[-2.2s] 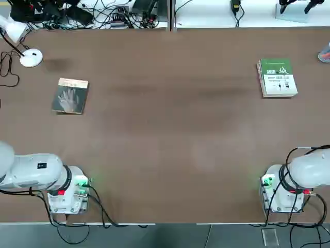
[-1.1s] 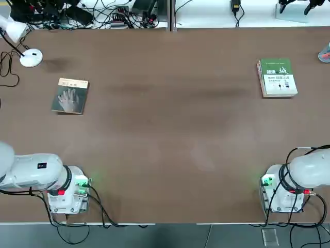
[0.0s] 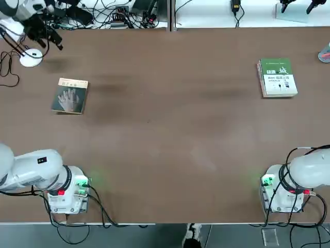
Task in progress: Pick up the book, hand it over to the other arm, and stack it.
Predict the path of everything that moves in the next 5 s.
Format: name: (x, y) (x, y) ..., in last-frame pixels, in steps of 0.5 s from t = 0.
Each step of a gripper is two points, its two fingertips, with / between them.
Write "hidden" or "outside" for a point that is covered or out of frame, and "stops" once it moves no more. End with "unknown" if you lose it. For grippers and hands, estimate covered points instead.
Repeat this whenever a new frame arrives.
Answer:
left gripper: (44, 47)/(61, 49) (44, 62)/(60, 63) (44, 74)/(59, 75) (45, 80)/(58, 82) (46, 86)/(57, 88) (50, 89)/(59, 90) (53, 93)/(61, 94) (54, 96)/(61, 97) (55, 97)/(62, 97) (55, 95)/(62, 95) (56, 94)/(62, 93)
right gripper: (283, 12)/(308, 13) (283, 12)/(308, 13) (283, 11)/(308, 12) (283, 11)/(308, 12) (282, 11)/(308, 12) (280, 12)/(305, 13) (278, 14)/(303, 14) (277, 15)/(301, 16) (277, 16)/(301, 18) stops

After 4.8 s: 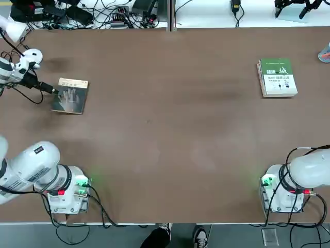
left gripper: (56, 94)/(62, 94) (57, 93)/(62, 92) (57, 92)/(63, 91) (58, 91)/(63, 89) (59, 90)/(64, 88) (60, 90)/(65, 88) (60, 90)/(65, 88) (61, 90)/(66, 88) (62, 90)/(67, 89) stops

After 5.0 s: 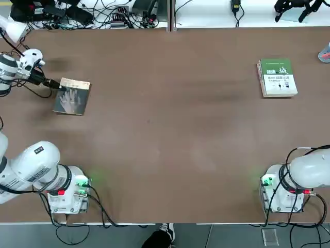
dark book with hand on cover: (72, 97) (72, 96) (73, 96) (73, 95) (75, 87) (82, 74) (98, 61) (113, 50) (132, 44) (146, 40) (157, 37)
left gripper: (65, 90)/(67, 89) (64, 89)/(65, 88) (63, 88)/(65, 87) (63, 85)/(65, 84) (67, 76)/(69, 75) (75, 62)/(76, 61) (91, 47)/(92, 46) (105, 34)/(107, 33) (124, 29)/(125, 27) (137, 24)/(138, 23) (147, 22)/(149, 21)
right gripper: (277, 22)/(300, 22) (277, 22)/(300, 22) (277, 22)/(300, 22) (277, 22)/(301, 22) (277, 22)/(301, 22) (278, 22)/(301, 22) (278, 22)/(301, 22) (278, 22)/(301, 22) (278, 22)/(301, 22) (275, 21)/(297, 23) (270, 16)/(291, 22)

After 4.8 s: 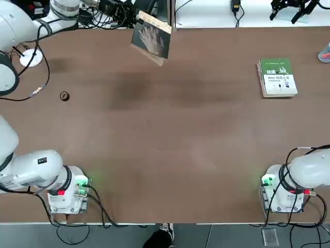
dark book with hand on cover: (152, 38) (165, 36) (181, 36) (190, 37) (198, 38) (204, 40) (208, 42) (212, 44) (214, 46) stops
left gripper: (142, 23)/(144, 22) (155, 21)/(156, 20) (169, 22)/(171, 21) (178, 24)/(179, 22) (186, 25)/(187, 24) (192, 27)/(193, 26) (196, 29)/(197, 28) (200, 31)/(201, 30) (203, 33)/(204, 32) stops
right gripper: (271, 20)/(293, 23) (269, 11)/(287, 21) (267, 7)/(281, 22) (264, 6)/(274, 23) (262, 5)/(267, 25) (257, 9)/(260, 30) (250, 18)/(253, 38) (244, 26)/(246, 45) (244, 33)/(244, 51) (247, 39)/(245, 56) (247, 42)/(243, 58)

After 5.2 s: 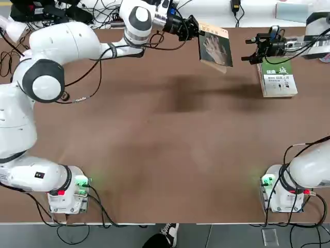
left gripper: (204, 35)/(205, 34) (204, 35)/(205, 34) (203, 35)/(205, 34) (203, 35)/(204, 34) (203, 35)/(204, 34) (203, 35)/(204, 34) (202, 35)/(203, 34) (202, 35)/(203, 34) (202, 35)/(203, 34) (201, 36)/(202, 35) (198, 38)/(203, 32)
right gripper: (245, 42)/(241, 59) (241, 45)/(236, 61) (237, 44)/(233, 62) (233, 43)/(229, 62) (230, 44)/(226, 63) (228, 47)/(225, 65) (224, 48)/(223, 65) (220, 49)/(221, 64) (217, 51)/(218, 62) (214, 53)/(217, 58) (217, 52)/(219, 57)

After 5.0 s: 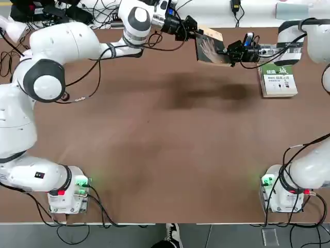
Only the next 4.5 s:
dark book with hand on cover: (212, 46) (220, 46) (235, 45) (252, 45) (266, 48) (276, 54) (281, 60) (284, 63) (287, 64) (290, 64)
left gripper: (198, 38)/(203, 32) (197, 38)/(204, 29) (190, 37)/(199, 30) (173, 37)/(181, 36) (150, 33)/(161, 36) (127, 30)/(141, 35) (106, 30)/(121, 34) (94, 32)/(110, 36) (87, 31)/(104, 36) (80, 31)/(98, 36)
right gripper: (217, 52)/(219, 57) (227, 49)/(229, 54) (243, 47)/(245, 52) (261, 47)/(263, 52) (275, 50)/(276, 54) (283, 54)/(285, 58) (288, 59)/(290, 63) (291, 62)/(293, 66) (294, 63)/(296, 67) (297, 65)/(299, 68)

